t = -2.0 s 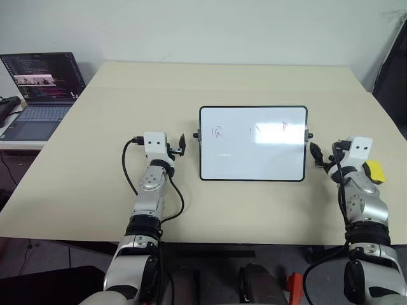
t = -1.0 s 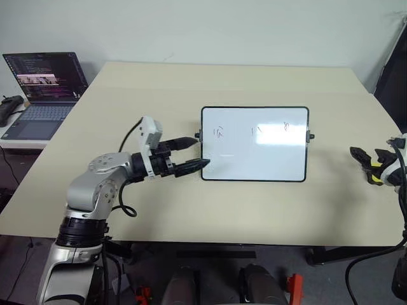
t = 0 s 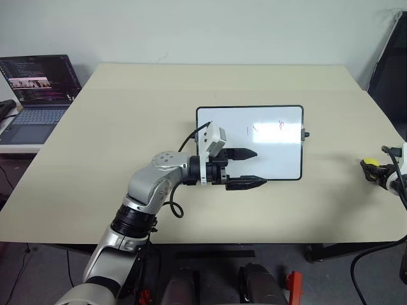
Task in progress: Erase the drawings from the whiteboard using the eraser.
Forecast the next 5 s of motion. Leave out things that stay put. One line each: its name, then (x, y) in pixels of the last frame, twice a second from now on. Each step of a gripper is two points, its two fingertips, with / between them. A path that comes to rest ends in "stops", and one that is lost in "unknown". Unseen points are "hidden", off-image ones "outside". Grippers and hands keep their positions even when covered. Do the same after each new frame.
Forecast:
yellow and black eraser: (371, 170) (367, 166) (328, 128) (241, 111) (219, 127) (215, 132) (231, 135) (279, 140) (304, 147) (308, 149) (306, 150)
left gripper: (258, 154)/(268, 181) (246, 150)/(257, 175) (196, 130)/(210, 150) (171, 139)/(189, 158) (170, 140)/(188, 161) (167, 144)/(185, 166) (170, 139)/(187, 161) (179, 129)/(194, 154) (186, 131)/(199, 156) stops
right gripper: (361, 161)/(375, 163) (356, 158)/(370, 159) (315, 123)/(332, 120) (231, 114)/(245, 103) (212, 131)/(224, 120) (209, 136)/(219, 125) (223, 139)/(234, 127) (267, 146)/(280, 133) (293, 153)/(304, 140) (297, 155)/(308, 142) (295, 156)/(306, 143)

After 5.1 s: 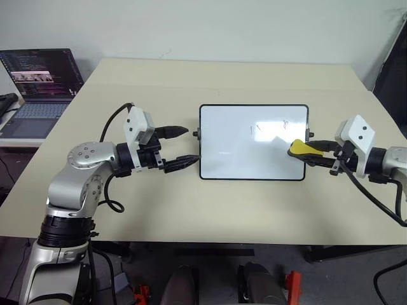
yellow and black eraser: (305, 150) (276, 116) (261, 115) (249, 153) (259, 129) (253, 163) (301, 164) (311, 158) (311, 146) (301, 117) (263, 154)
right gripper: (294, 156)/(305, 144) (264, 121)/(279, 109) (253, 118)/(266, 109) (242, 156)/(252, 145) (252, 132)/(264, 121) (246, 167)/(255, 155) (291, 169)/(300, 156) (301, 164)/(311, 151) (301, 152)/(312, 139) (292, 119)/(307, 111) (256, 158)/(266, 147)

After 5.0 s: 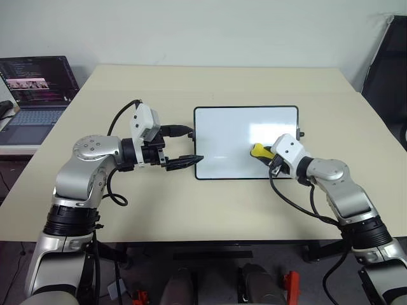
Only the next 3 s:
yellow and black eraser: (263, 154) (285, 129) (284, 138) (312, 140) (373, 162) (370, 175) (368, 174)
left gripper: (194, 130)/(204, 157) (194, 130)/(204, 156) (197, 129)/(208, 156) (220, 130)/(230, 159) (259, 134)/(268, 166) (246, 129)/(257, 158) (205, 99)/(225, 122)
right gripper: (256, 158)/(266, 147) (279, 133)/(291, 122) (278, 141)/(290, 132) (303, 141)/(317, 134) (363, 156)/(378, 156) (356, 163)/(374, 162) (340, 140)/(367, 136)

